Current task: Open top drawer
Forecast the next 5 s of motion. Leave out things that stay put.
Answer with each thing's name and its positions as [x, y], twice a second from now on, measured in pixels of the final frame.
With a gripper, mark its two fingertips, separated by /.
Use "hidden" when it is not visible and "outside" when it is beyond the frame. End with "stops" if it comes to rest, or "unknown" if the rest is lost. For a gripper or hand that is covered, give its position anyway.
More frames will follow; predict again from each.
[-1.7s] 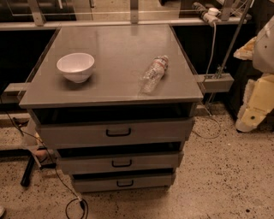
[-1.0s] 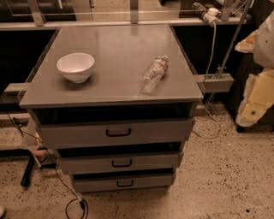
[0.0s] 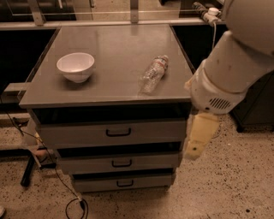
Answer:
robot gripper with yellow fingers: [191, 157]/[186, 86] [173, 164]/[170, 95] [155, 171]/[155, 105] [140, 177]/[142, 113] [131, 179]/[135, 118] [122, 182]/[127, 123] [114, 181]/[120, 123] [107, 178]/[115, 122] [107, 175]/[116, 121] [109, 175]/[117, 121] [110, 180]/[118, 127]

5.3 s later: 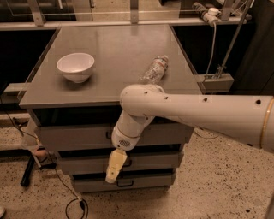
gray drawer with black handle: [116, 129] [116, 131] [115, 134] [115, 135] [115, 134] [115, 135] [116, 136] [115, 137] stops
robot gripper with yellow fingers: [110, 181]/[119, 127] [112, 184]/[121, 130] [114, 192]/[126, 136] [114, 195]/[127, 137] [114, 194]/[127, 136] [113, 196]/[125, 137] [111, 200]/[124, 141] [111, 202]/[124, 142] [112, 206]/[125, 145] [112, 210]/[126, 147] [117, 217]/[132, 156]

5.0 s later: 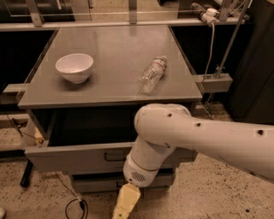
gray drawer with black handle: [115, 139] [115, 139] [115, 139] [115, 139] [115, 139] [115, 139] [115, 140] [115, 141] [115, 145] [115, 148] [115, 150]
robot gripper with yellow fingers: [117, 217]/[132, 156] [116, 213]/[131, 149] [115, 195]/[129, 128] [111, 182]/[124, 118] [107, 173]/[118, 113] [108, 178]/[118, 120] [109, 185]/[120, 129] [110, 187]/[121, 130] [113, 195]/[125, 136] [116, 207]/[129, 145] [116, 210]/[132, 148]

